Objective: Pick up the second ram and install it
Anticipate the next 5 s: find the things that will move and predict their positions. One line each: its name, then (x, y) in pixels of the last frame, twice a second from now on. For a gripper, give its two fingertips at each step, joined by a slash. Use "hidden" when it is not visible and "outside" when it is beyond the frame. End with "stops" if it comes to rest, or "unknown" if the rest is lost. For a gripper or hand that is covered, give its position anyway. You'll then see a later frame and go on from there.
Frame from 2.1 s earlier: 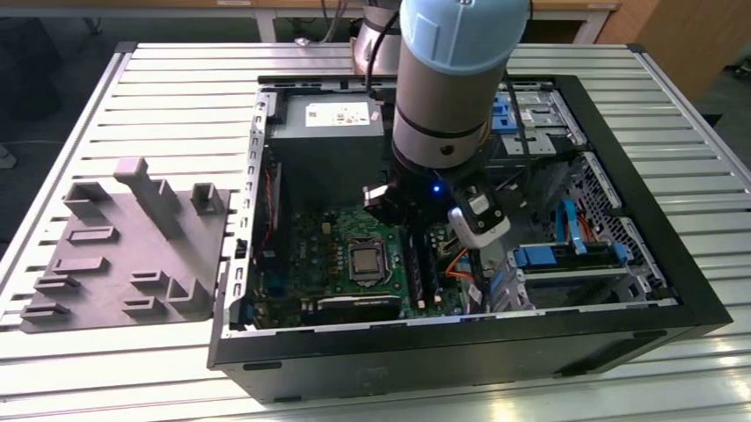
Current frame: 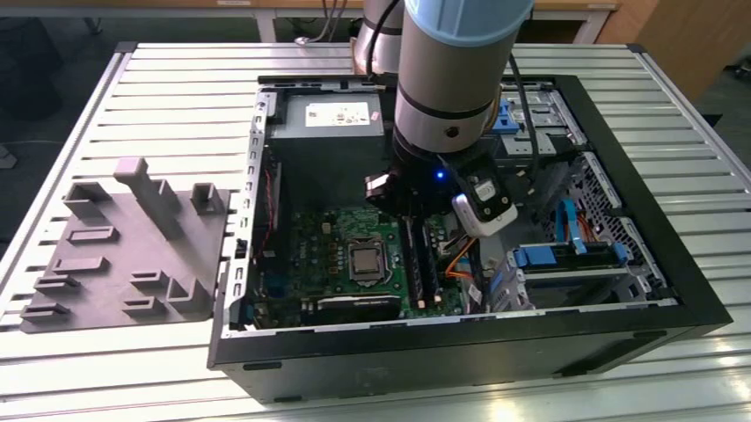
gripper: (416, 223)/(415, 223) (415, 223)/(415, 223) (416, 223)/(415, 223) (416, 223)/(415, 223) (412, 203)/(412, 203) stops

